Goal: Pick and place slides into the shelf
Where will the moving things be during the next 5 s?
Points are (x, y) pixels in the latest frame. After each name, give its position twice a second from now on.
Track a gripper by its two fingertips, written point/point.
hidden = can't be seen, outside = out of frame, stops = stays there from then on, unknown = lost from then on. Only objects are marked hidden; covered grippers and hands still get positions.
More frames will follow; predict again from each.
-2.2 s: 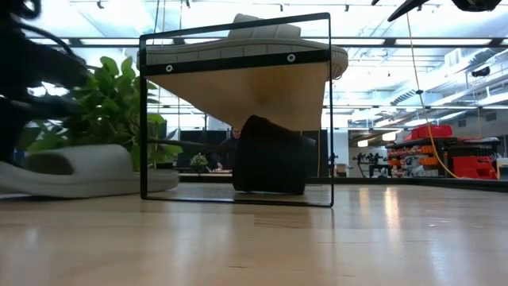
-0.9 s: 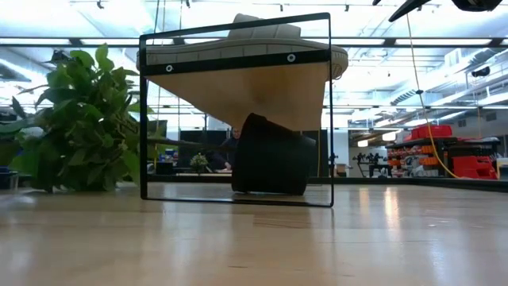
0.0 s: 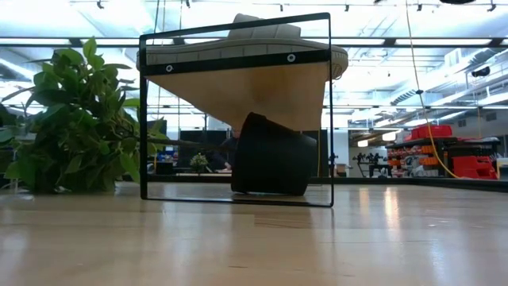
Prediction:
beige slide sandal: hidden (141, 3) (211, 0) (220, 1) (212, 7) (208, 7) (201, 8) stops
robot's right gripper: outside/(375, 4) outside outside outside outside outside outside outside outside outside outside

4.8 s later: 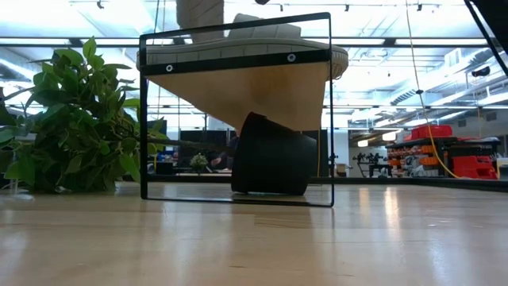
beige slide sandal: (201, 8) (206, 7) (211, 6) (221, 5) (232, 3) (251, 5) (270, 6) (277, 14) (280, 31) (282, 48) (282, 49)
robot's right gripper: outside outside outside outside outside outside outside (293, 6)/(294, 11) (289, 29)/(291, 34) (297, 45)/(299, 49) (298, 45)/(300, 49)

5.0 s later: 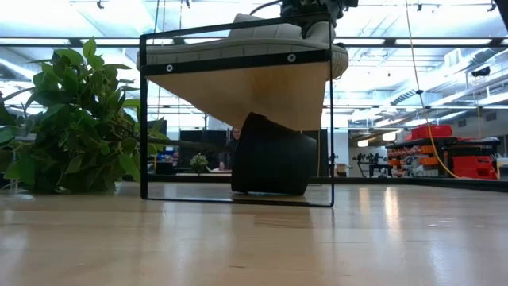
beige slide sandal: (282, 49) (279, 64) (279, 66) (279, 68) (279, 70) (278, 72) (276, 75) stops
robot's right gripper: (298, 45)/(300, 49) (311, 63)/(313, 67) (311, 60)/(314, 64) (314, 62)/(318, 66) (319, 72)/(323, 76) (314, 61)/(320, 69) (318, 57)/(331, 73) (311, 30)/(324, 49) (261, 7)/(265, 17) (254, 30)/(254, 31) (256, 31)/(256, 32)

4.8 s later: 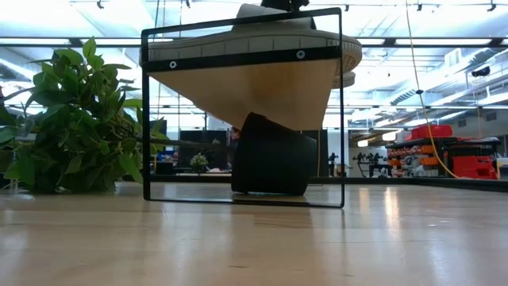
beige slide sandal: (274, 78) (274, 78) (274, 78) (274, 78) (274, 78) (274, 78) (274, 78) (274, 78) (274, 76) (275, 70) (283, 66)
robot's right gripper: (253, 31)/(253, 31) (261, 32)/(261, 32) (282, 22)/(282, 22) (349, 9)/(352, 11) (366, 31)/(377, 42) (344, 61)/(356, 75) (340, 73)/(353, 85) (336, 76)/(352, 92) (319, 79)/(333, 101) (330, 69)/(332, 73) (339, 61)/(342, 65)

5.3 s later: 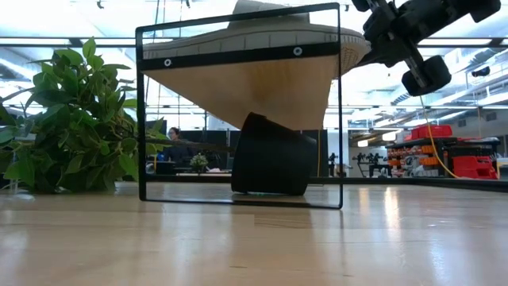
beige slide sandal: (286, 65) (291, 67) (284, 68) (284, 74) stops
robot's right gripper: (342, 58)/(345, 62) (345, 67)/(349, 72) (334, 61)/(342, 75) (325, 64)/(340, 87) (337, 69)/(357, 97) (364, 55)/(385, 83) (367, 69)/(368, 70) (363, 62)/(363, 62) (368, 23)/(370, 30) outside outside

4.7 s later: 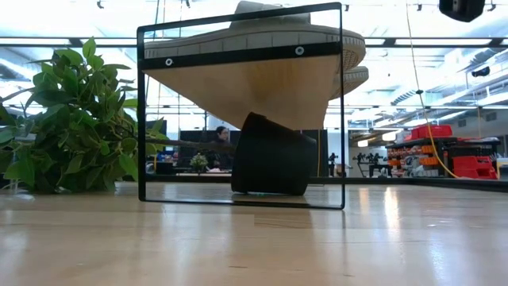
robot's left gripper: outside outside outside outside (122, 12)/(122, 12) (129, 47)/(128, 47) stops
robot's right gripper: outside outside outside outside outside (411, 16)/(411, 16) (406, 33)/(406, 33) (401, 42)/(401, 42) (400, 56)/(400, 56) (400, 63)/(400, 63) (409, 64)/(409, 64)

